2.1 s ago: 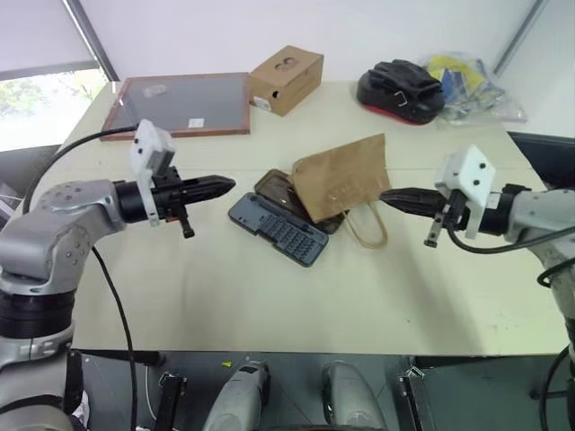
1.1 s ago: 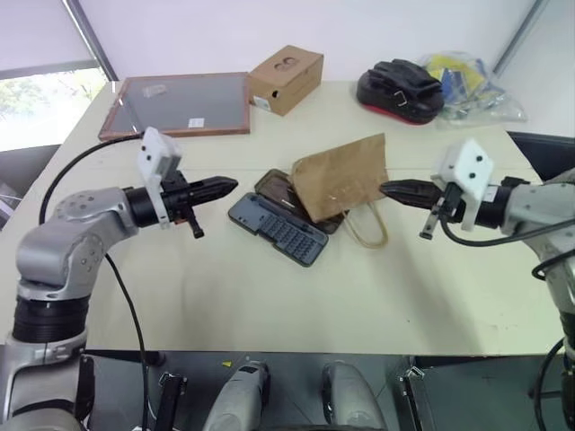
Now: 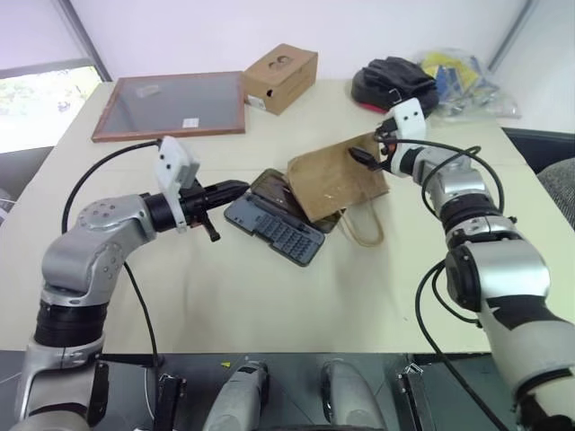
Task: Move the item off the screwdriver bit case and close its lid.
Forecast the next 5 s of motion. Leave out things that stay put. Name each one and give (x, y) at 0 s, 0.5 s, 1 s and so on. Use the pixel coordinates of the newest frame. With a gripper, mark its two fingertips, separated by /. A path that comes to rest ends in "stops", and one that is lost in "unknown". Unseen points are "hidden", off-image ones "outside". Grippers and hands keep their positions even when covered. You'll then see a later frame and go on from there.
brown paper bag: (338, 179) (331, 177) (323, 176) (323, 176) (328, 176) (331, 176) (331, 176) (333, 176) (335, 176) (335, 173) (266, 160)
left gripper: (249, 184)/(249, 187) (251, 183)/(251, 186) (251, 180)/(251, 182) (244, 179)/(244, 182) (236, 177)/(236, 180) (242, 177)/(242, 179) (251, 171)/(264, 187) (265, 166)/(287, 187) (282, 166)/(306, 183) (293, 168)/(308, 180) (234, 168)/(237, 170)
right gripper: (349, 149)/(376, 134) (353, 146)/(381, 133) (345, 161)/(373, 151) (332, 165)/(358, 155) (321, 171)/(349, 151) (320, 186)/(352, 159) (326, 190)/(359, 164) (333, 185)/(367, 159) (341, 179)/(378, 156) (344, 177)/(383, 154) (338, 179)/(375, 155)

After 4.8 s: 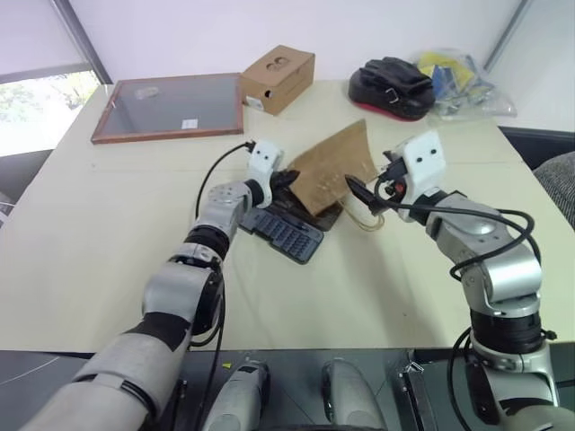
brown paper bag: (334, 170) (163, 146) (65, 193) (80, 191) (92, 193) (88, 195) (86, 197) (84, 199) (76, 204) stops
screwdriver bit case with translucent lid: (282, 215) (278, 215) (286, 215) (283, 215) (282, 215) (282, 215) (280, 215) (278, 215) (274, 205) (266, 212) (254, 231)
left gripper: (296, 171)/(299, 173) (141, 163)/(144, 165) (48, 209)/(51, 210) (64, 208)/(68, 207) (47, 199)/(84, 192) (108, 78)/(159, 74) (157, 128)/(195, 138) (207, 178)/(230, 202) (225, 196)/(244, 224) (222, 188)/(241, 217) (221, 183)/(241, 213)
right gripper: (345, 176)/(384, 153) (328, 183)/(361, 158) (309, 186)/(337, 158) (307, 188)/(337, 159) (309, 189)/(339, 159) (320, 193)/(350, 171) (321, 199)/(340, 179) (321, 206)/(329, 186) (320, 206)/(323, 190) (317, 211)/(317, 196) (311, 208)/(305, 196)

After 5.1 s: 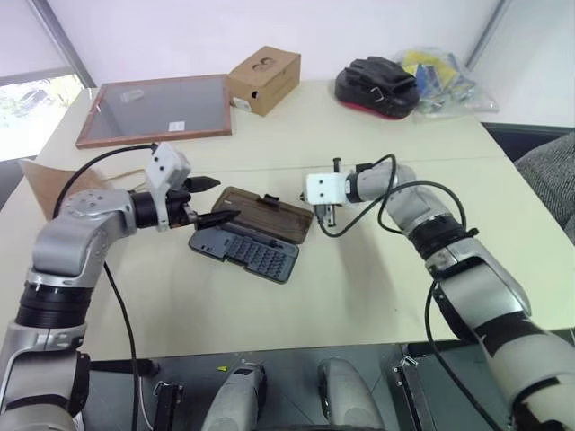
right gripper: (310, 207)/(303, 197) (296, 168)/(306, 128) (296, 228)/(308, 196) (302, 222)/(313, 198) (306, 221)/(313, 203) (304, 222)/(309, 207) (302, 224)/(306, 210) (305, 224)/(308, 213) (302, 225)/(305, 212) (294, 224)/(296, 211) (284, 221)/(287, 208)

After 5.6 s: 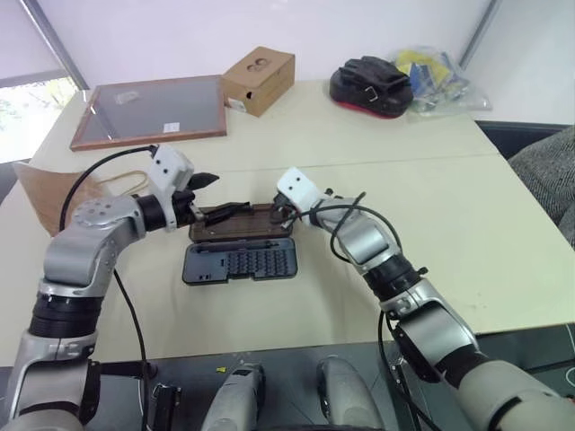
left gripper: (219, 177)/(244, 206) (219, 183)/(243, 212) (219, 217)/(228, 230) (220, 242)/(220, 245) (223, 252)/(223, 255) (221, 254)/(221, 256) (217, 256)/(217, 259) (213, 260)/(213, 263) stops
right gripper: (272, 218)/(276, 205) (283, 216)/(286, 196) (293, 200)/(301, 175) (288, 191)/(303, 165) (277, 191)/(295, 163) (261, 214)/(274, 187) (261, 213)/(276, 190) (257, 212)/(269, 193) (260, 210)/(268, 197) (269, 218)/(270, 204) (271, 221)/(270, 206)

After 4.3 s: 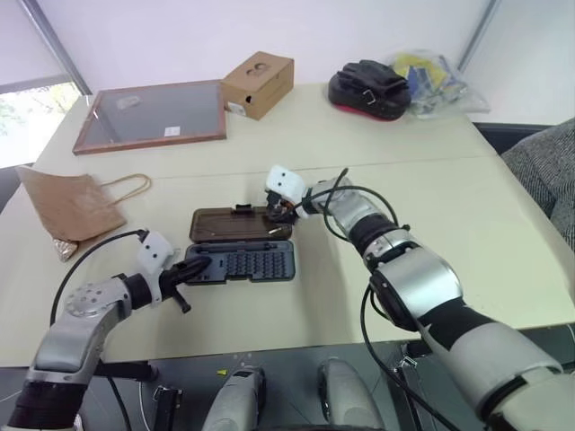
left gripper: (210, 259)/(210, 261) (211, 258)/(211, 260) (208, 260)/(208, 263) (211, 255)/(211, 257) (214, 249)/(214, 252) (215, 238)/(215, 240) (211, 217)/(212, 220) (211, 204)/(212, 207) (213, 203)/(214, 206) (217, 204)/(217, 207) (219, 204)/(220, 207)
right gripper: (268, 216)/(270, 203) (271, 221)/(270, 206) (270, 222)/(269, 207) (274, 204)/(277, 188) (279, 186)/(284, 169) (285, 185)/(294, 167) (285, 205)/(302, 190) (290, 217)/(306, 207) (300, 217)/(310, 208) (292, 214)/(310, 207) (289, 220)/(307, 212)

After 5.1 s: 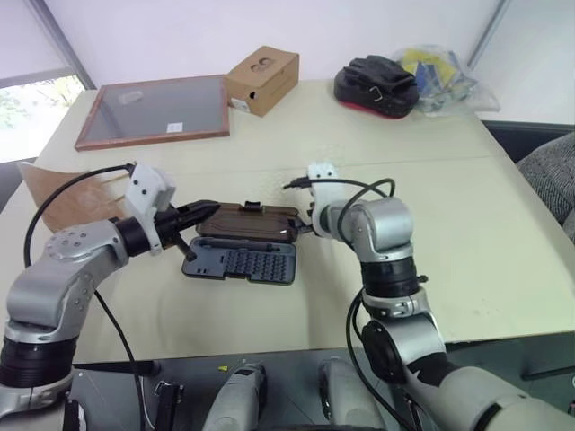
brown paper bag: (74, 205) (76, 204) (83, 201) (89, 198) (82, 201) (82, 201) (82, 201) (82, 201) (78, 204) stops
screwdriver bit case with translucent lid: (244, 243) (254, 256) (265, 252) (305, 241) (309, 251) (308, 252) stops
left gripper: (219, 204)/(220, 207) (218, 204)/(219, 207) (218, 203)/(219, 206) (221, 201)/(221, 204) (226, 201)/(226, 204) (226, 201)/(226, 204) (252, 219)/(252, 222) (277, 237)/(277, 240) (276, 253)/(276, 256) (276, 261)/(276, 264) (276, 266)/(276, 268)
right gripper: (288, 222)/(306, 213) (297, 224)/(302, 218) (307, 224)/(311, 219) (354, 224)/(357, 220) (355, 231)/(358, 225) (353, 232)/(356, 226) (337, 208)/(350, 194) (322, 185)/(345, 162) (316, 201)/(335, 175) (313, 212)/(328, 185) (311, 220)/(323, 192)

